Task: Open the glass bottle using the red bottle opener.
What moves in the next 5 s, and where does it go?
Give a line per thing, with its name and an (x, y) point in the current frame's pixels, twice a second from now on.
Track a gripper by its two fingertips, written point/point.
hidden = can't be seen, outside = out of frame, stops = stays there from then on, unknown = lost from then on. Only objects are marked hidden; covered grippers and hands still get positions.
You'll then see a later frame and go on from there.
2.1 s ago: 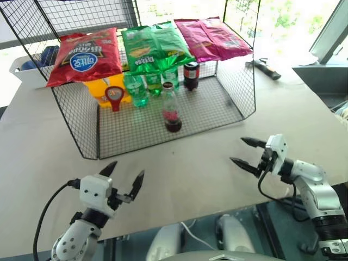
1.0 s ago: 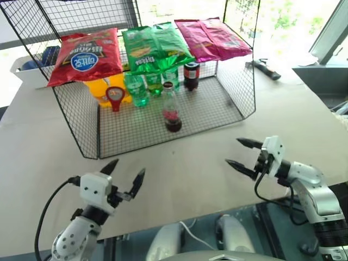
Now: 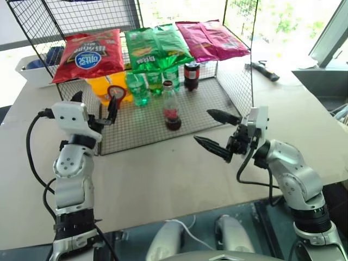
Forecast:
red bottle opener: (117, 96) (118, 94) (118, 93) (121, 96) (123, 100) (126, 104) (142, 110) (159, 118) (174, 124) (178, 125) (190, 122)
left gripper: (82, 91)/(114, 96) (87, 91)/(119, 96) (91, 93)/(122, 97) (104, 94)/(126, 97) (114, 96)/(127, 97) (124, 98)/(128, 98) (140, 103)/(144, 103) (158, 110)/(162, 110) (174, 116)/(177, 116) (175, 117)/(178, 117) (164, 115)/(172, 116)
right gripper: (207, 111)/(194, 136) (206, 111)/(193, 137) (205, 111)/(191, 138) (205, 112)/(191, 138) (204, 112)/(191, 139) (203, 113)/(190, 139) (194, 122)/(182, 144) (182, 133)/(172, 151) (172, 143)/(165, 155) (175, 145)/(172, 149) (188, 139)/(185, 143)

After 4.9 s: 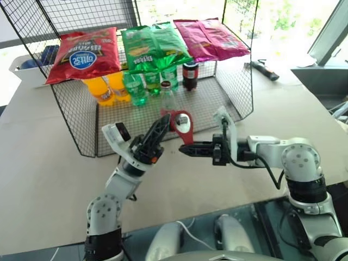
red bottle opener: (183, 127) (219, 100) (215, 100) (212, 103) (210, 107) (209, 107) (208, 107) (208, 108) (207, 108) (207, 108) (202, 107)
glass cola bottle: (170, 109) (170, 109) (171, 109) (171, 109) (171, 109) (171, 111) (170, 114) (170, 132) (171, 137) stops
red bottle cap: (165, 84) (165, 84) (167, 84) (167, 84) (167, 84) (167, 87) (166, 89) (166, 108) (169, 118) (167, 115) (168, 115)
left gripper: (166, 115)/(170, 114) (154, 116)/(178, 121) (151, 105)/(176, 116) (157, 98)/(180, 109) (164, 94)/(185, 104) (163, 98)/(184, 105) (162, 102)/(183, 107) (162, 119)/(183, 125) (163, 119)/(188, 131) (163, 113)/(190, 126) (163, 114)/(185, 121)
right gripper: (181, 146)/(178, 150) (216, 111)/(212, 115) (213, 111)/(209, 113) (211, 113)/(207, 116) (209, 116)/(205, 120) (208, 116)/(204, 119) (208, 116)/(203, 119) (208, 117)/(203, 120) (207, 117)/(203, 120) (207, 117)/(203, 120) (204, 114)/(200, 118)

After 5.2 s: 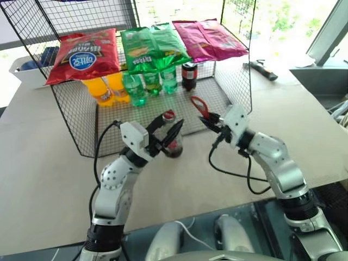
red bottle opener: (200, 107) (181, 111) (173, 115) (171, 116) (171, 115) (171, 113) (171, 111) (172, 107) (175, 104) (181, 99) (195, 104)
red bottle cap: (169, 115) (168, 115) (167, 116) (166, 116) (166, 116) (167, 115) (167, 115) (167, 115) (163, 142) (156, 186) (153, 200)
left gripper: (164, 114)/(183, 119) (163, 114)/(183, 120) (161, 115)/(181, 120) (159, 116)/(180, 120) (159, 116)/(180, 120) (159, 115)/(179, 119) (160, 115)/(180, 118) (161, 114)/(182, 117) (161, 118)/(183, 123) (160, 123)/(185, 133) (160, 129)/(186, 141)
right gripper: (203, 113)/(199, 117) (188, 109)/(186, 113) (181, 108)/(181, 113) (178, 108)/(177, 113) (178, 106)/(177, 111) (177, 102)/(177, 107) (178, 98)/(177, 102) (180, 89)/(178, 94) (181, 87)/(179, 92) (187, 88)/(185, 94) (201, 107)/(194, 113)

